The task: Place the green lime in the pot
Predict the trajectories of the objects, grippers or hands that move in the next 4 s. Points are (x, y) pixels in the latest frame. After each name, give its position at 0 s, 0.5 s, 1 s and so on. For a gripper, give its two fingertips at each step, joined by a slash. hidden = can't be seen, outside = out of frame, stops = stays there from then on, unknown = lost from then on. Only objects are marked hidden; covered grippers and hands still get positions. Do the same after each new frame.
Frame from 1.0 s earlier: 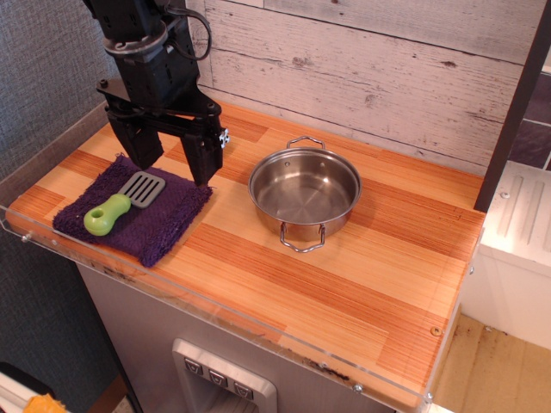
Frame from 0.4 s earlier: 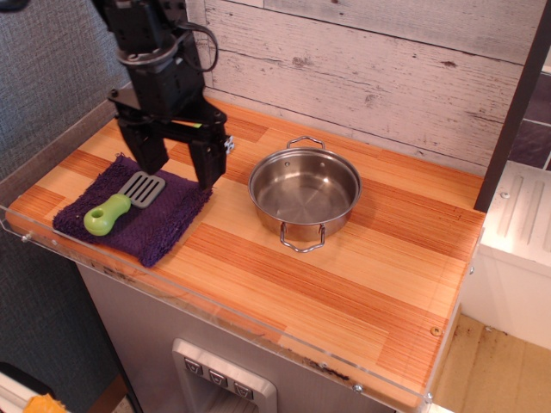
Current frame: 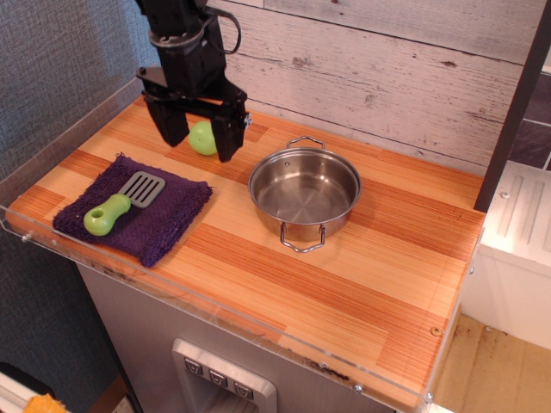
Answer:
green lime: (206, 138) (206, 137) (208, 136) (222, 137) (251, 136) (279, 136) (288, 165) (280, 205) (280, 205)
black robot gripper: (176, 142)/(226, 159) (192, 125)/(240, 141) (193, 125)/(237, 142) (194, 141)/(237, 158) (225, 146)/(267, 163) (256, 151)/(298, 167) (266, 160)/(309, 180) (251, 149)/(300, 174) (208, 101)/(257, 120)

